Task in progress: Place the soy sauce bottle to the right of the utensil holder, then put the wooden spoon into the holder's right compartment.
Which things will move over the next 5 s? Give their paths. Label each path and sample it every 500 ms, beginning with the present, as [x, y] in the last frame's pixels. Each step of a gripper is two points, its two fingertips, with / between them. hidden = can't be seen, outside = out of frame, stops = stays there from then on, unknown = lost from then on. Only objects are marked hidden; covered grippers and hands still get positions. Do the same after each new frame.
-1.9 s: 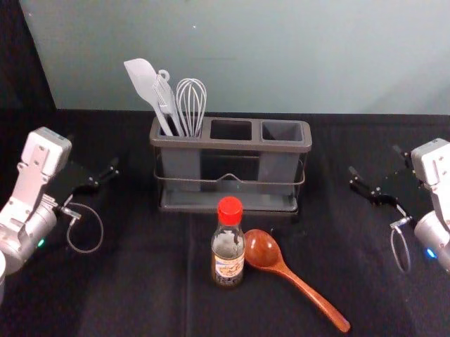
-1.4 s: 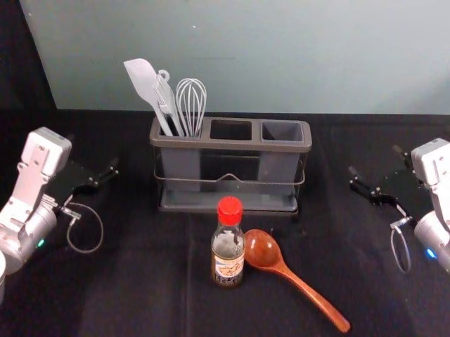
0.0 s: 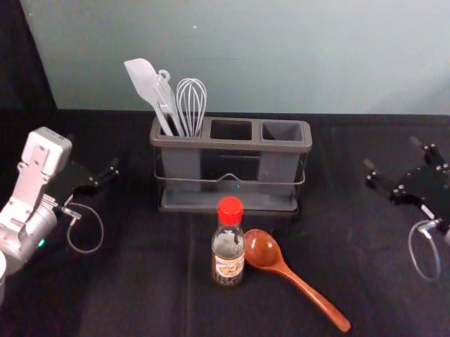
soy sauce bottle with red cap: [228, 246] [228, 246] [228, 246] [228, 246] [228, 246] [228, 246] [228, 247] [227, 247] [237, 244] [289, 225] [336, 201]
robot's right gripper: [366, 165]/[409, 143] [360, 201]/[395, 171] [300, 255]/[321, 211] [245, 263]/[262, 216] [227, 250]/[245, 203] [216, 243]/[235, 197] [215, 241]/[233, 197] [219, 230]/[229, 205] [223, 225]/[231, 208] [267, 205]/[275, 188] [345, 180]/[356, 166]

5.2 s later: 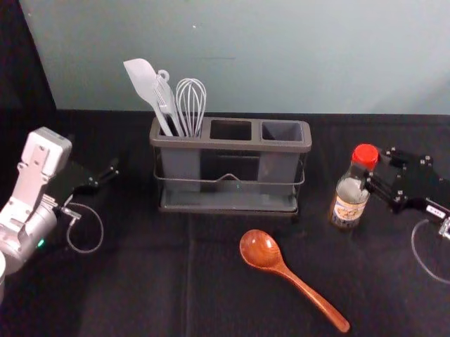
soy sauce bottle with red cap: [353, 189] [342, 171] [333, 168] stops
robot's right gripper: [356, 166]/[366, 153] [345, 147]/[355, 135] [335, 144]/[346, 133] [333, 147]/[343, 137] [334, 148]/[345, 138] [331, 150]/[347, 136] [326, 157]/[354, 131] [331, 152]/[360, 126] [343, 139]/[377, 110] [321, 172]/[354, 133] [265, 238]/[294, 201]

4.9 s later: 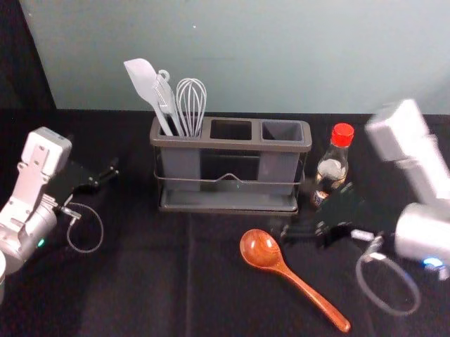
wooden spoon: [285, 272] [285, 272] [285, 272] [285, 272] [285, 272] [285, 273] [283, 257] [277, 218] [277, 166] [277, 115] [274, 72]
robot's right gripper: [276, 226]/[304, 186] [248, 260]/[276, 224] [245, 266]/[272, 231] [243, 270]/[271, 238] [243, 269]/[270, 237] [244, 266]/[268, 240] [245, 259]/[269, 232] [237, 208]/[264, 178] [256, 152]/[280, 116] [257, 93]/[283, 60] [240, 48]/[268, 19]

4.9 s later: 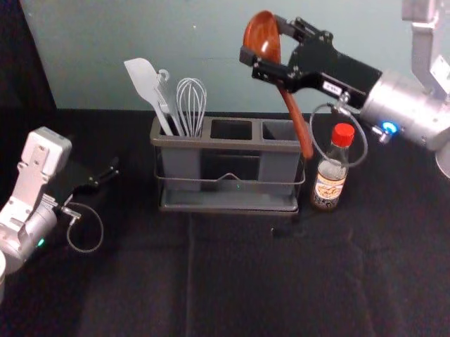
wooden spoon: [276, 73] [264, 66] [252, 58] [257, 74] [265, 94] [274, 115] [278, 121] [281, 126] [283, 133] [284, 137] [291, 136]
robot's right gripper: [243, 55]/[270, 26] [230, 30]/[258, 3] [215, 37]/[241, 11] [224, 59]/[249, 34] [238, 78]/[263, 53] [251, 93]/[276, 68] [263, 103]/[287, 77] [273, 113]/[297, 87] [274, 115]/[298, 89] [272, 118]/[301, 87] [272, 117]/[302, 86]

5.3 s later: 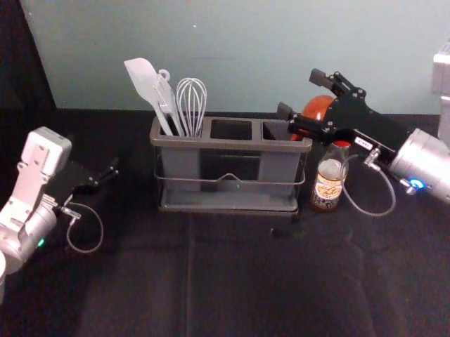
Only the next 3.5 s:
robot's right gripper: [280, 111]/[311, 78] [300, 104]/[335, 73] [343, 121]/[386, 96] [398, 152]/[449, 135] [385, 184]/[432, 172] [376, 195]/[422, 183] stops

